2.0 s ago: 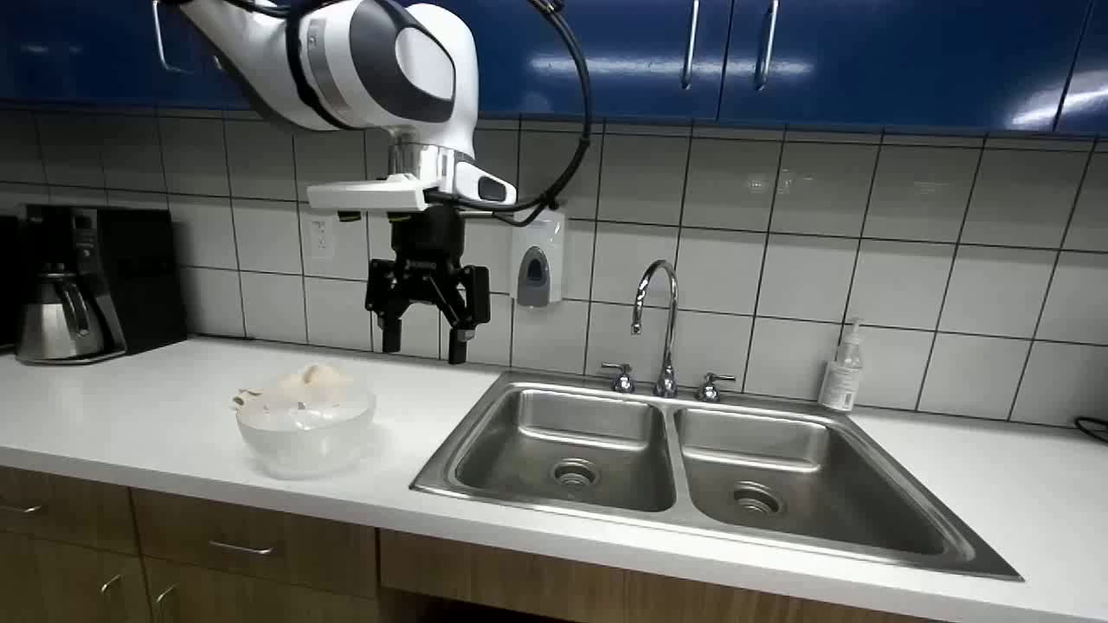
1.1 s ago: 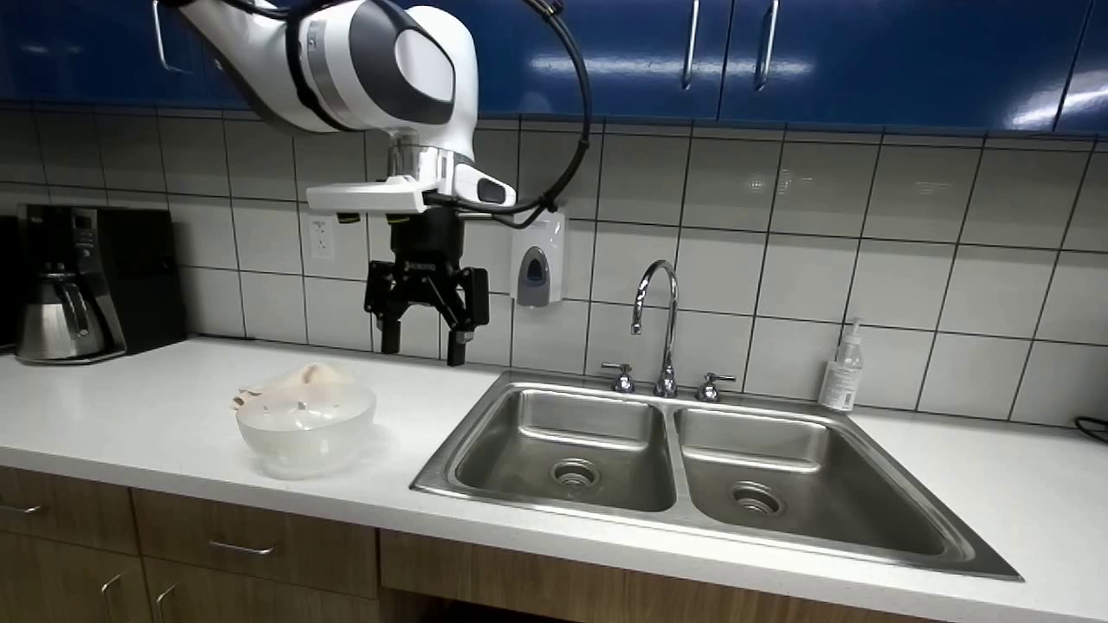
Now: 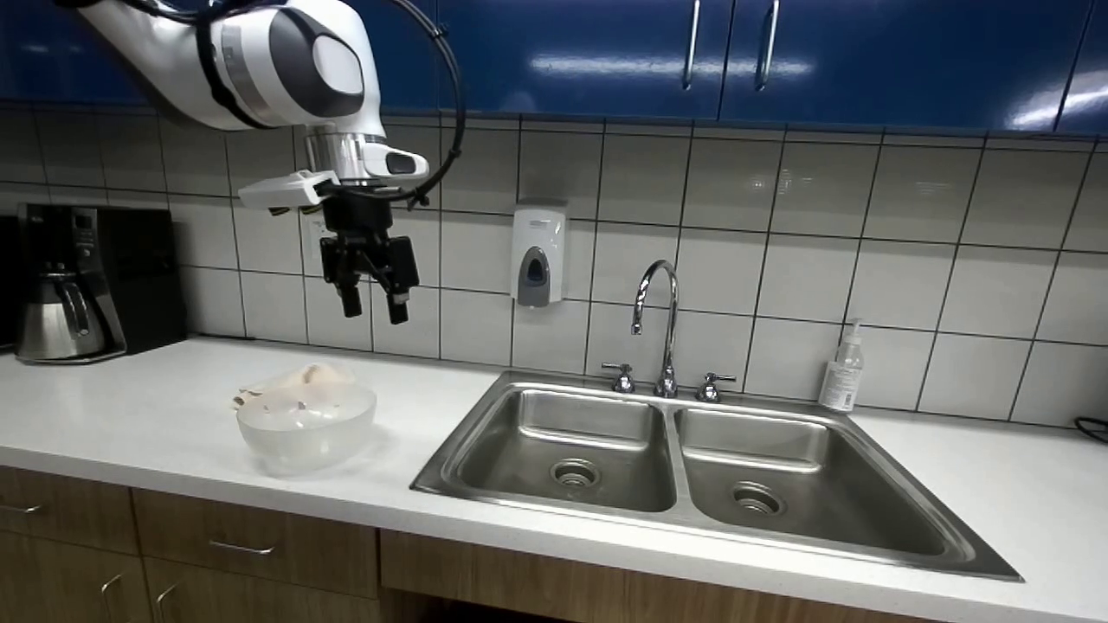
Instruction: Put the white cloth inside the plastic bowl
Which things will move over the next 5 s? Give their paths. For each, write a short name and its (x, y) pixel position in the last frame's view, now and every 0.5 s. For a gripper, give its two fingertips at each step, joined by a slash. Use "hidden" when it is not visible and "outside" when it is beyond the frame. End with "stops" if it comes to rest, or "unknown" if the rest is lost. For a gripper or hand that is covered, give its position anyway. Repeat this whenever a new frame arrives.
gripper: (400, 322)/(354, 317) (381, 307)/(341, 302) (363, 302)/(326, 297) (344, 295)/(309, 291) (319, 306)/(287, 301) (314, 323)/(283, 318) (315, 341)/(285, 336) (317, 353)/(288, 349) (315, 366)/(288, 362) (319, 377)/(293, 371) (323, 381)/(299, 374)

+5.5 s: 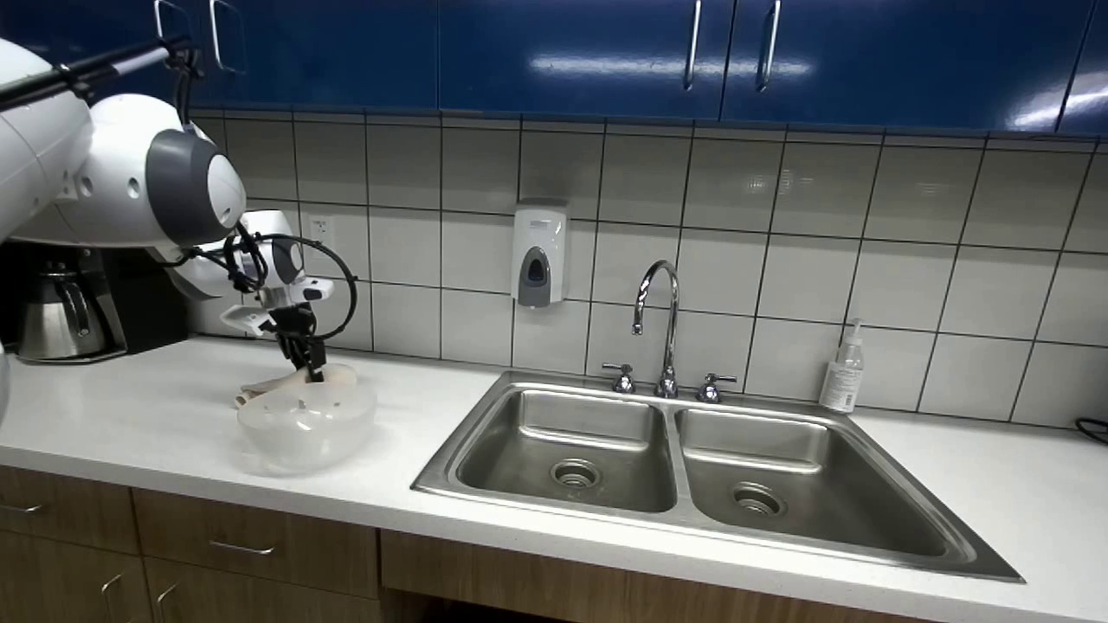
off-white cloth: (299, 386) (299, 386) (299, 379) (299, 361) (295, 354) (286, 340) (274, 326) (264, 311) (263, 314) (272, 326) (281, 346)
gripper: (319, 383)/(305, 378) (313, 380)/(312, 380) (311, 371)/(310, 371) (307, 344)/(305, 343) (299, 332)/(297, 332) (289, 315)/(287, 315) (273, 299)/(270, 299) (259, 279)/(257, 278) (261, 278)/(258, 278) (273, 291)/(270, 290) (281, 314)/(278, 314)

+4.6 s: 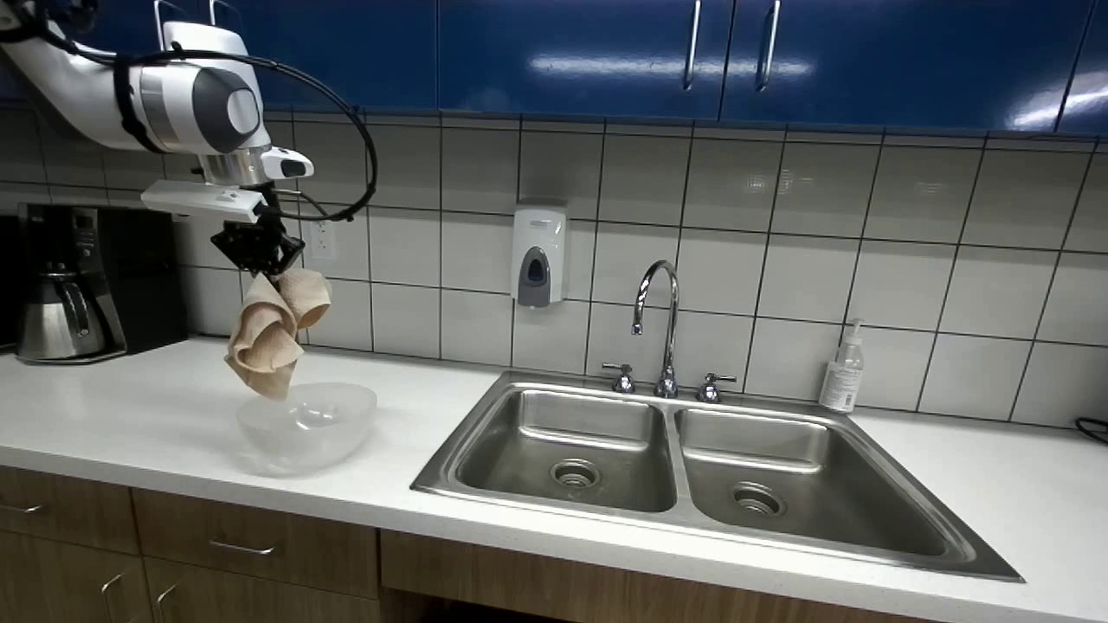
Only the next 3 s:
off-white cloth: (274, 329) (283, 350) (293, 372) (289, 398) (297, 415) (300, 421) (301, 424)
gripper: (274, 294)/(271, 294) (284, 319)/(281, 319) (292, 344)/(289, 343) (289, 373)/(287, 373) (299, 388)/(279, 386) (313, 382)/(263, 378) (313, 362)/(258, 357)

